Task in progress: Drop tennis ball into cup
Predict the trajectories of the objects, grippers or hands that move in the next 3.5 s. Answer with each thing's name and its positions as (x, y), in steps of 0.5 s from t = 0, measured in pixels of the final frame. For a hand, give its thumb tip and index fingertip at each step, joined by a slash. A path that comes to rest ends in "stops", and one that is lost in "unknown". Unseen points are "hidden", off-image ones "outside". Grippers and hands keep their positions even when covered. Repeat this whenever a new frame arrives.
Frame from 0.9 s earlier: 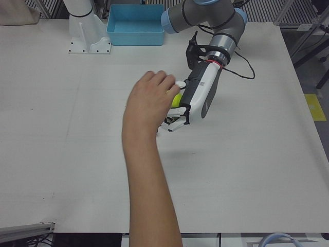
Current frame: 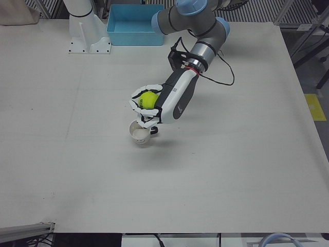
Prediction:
yellow tennis ball: (149, 101) (136, 103) (134, 106) (134, 112) (134, 118) (136, 123) (138, 129) (140, 134)
robot hand: (132, 97)/(130, 101) (122, 97)/(118, 103) (122, 100)/(116, 109) (121, 103)/(114, 126) (124, 105)/(119, 141) (140, 106)/(144, 146) (156, 107)/(170, 152) (169, 108)/(191, 156)

